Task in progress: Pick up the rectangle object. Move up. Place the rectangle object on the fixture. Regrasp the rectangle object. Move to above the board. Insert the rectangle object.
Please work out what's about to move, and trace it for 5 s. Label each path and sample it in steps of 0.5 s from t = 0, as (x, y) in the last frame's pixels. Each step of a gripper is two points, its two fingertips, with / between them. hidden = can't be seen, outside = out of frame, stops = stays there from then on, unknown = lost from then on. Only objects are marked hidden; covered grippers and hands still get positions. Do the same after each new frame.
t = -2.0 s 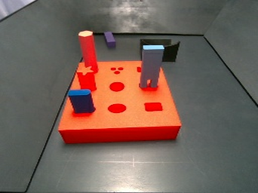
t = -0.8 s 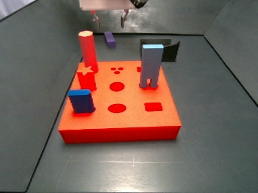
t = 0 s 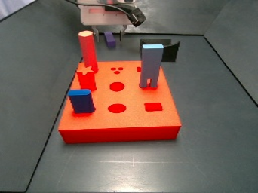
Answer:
purple rectangular block: (110, 40) (110, 40) (105, 39) (104, 39) (104, 38) (103, 33) (104, 24) (103, 15) (104, 9) (104, 4) (109, 0)
gripper: (120, 41)/(100, 42) (118, 43)/(98, 44) (112, 43)/(100, 44) (110, 44)/(101, 44) (109, 43)/(100, 43) (109, 36)/(100, 36) (109, 27)/(100, 28) (109, 19)/(99, 20) (108, 10)/(98, 10) outside (117, 1)/(105, 1)

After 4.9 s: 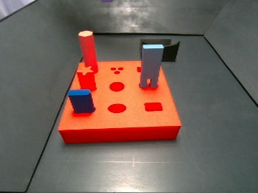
purple rectangular block: (106, 0) (119, 1) (133, 2) (145, 3) (155, 5) (159, 14) (160, 29) (159, 41) (159, 45) stops
gripper: outside (127, 3)/(115, 4) (142, 6)/(130, 7) (154, 5)/(142, 6) (165, 5)/(152, 6) (171, 8)/(158, 8) (168, 31)/(156, 31) (167, 45)/(156, 44) (172, 46)/(151, 45) (178, 32)/(152, 31) (181, 13)/(154, 13)

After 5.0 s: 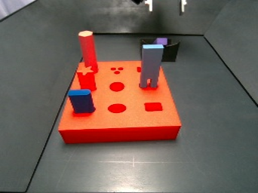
gripper: (181, 13)/(154, 13) (187, 0)/outside (185, 2)/outside (183, 2)/outside outside outside outside (176, 7)/(149, 5) (172, 25)/(147, 25) (170, 41)/(146, 42) (165, 45)/(151, 45)

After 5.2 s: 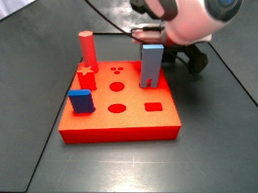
purple rectangular block: hidden (158, 25) (160, 5) hidden hidden hidden hidden hidden (158, 29) (161, 60) (159, 81)
gripper: (163, 44)/(153, 44) (164, 26)/(153, 26) (165, 5)/(154, 5) outside outside outside outside outside (168, 21)/(143, 20) (173, 64)/(152, 64) (169, 83)/(149, 84)

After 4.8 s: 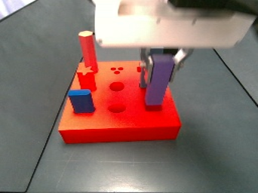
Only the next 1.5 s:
purple rectangular block: (159, 79) (161, 84) (151, 91) (150, 100)
red board with shaped holes: (120, 102) (120, 102) (114, 102) (113, 102)
red star peg: (87, 79) (87, 79) (82, 78) (81, 78)
dark blue rounded peg: (81, 102) (81, 102) (74, 100) (74, 100)
gripper: (170, 79)/(150, 79) (170, 85)/(151, 86) (161, 92)/(143, 92) (157, 106)/(140, 107)

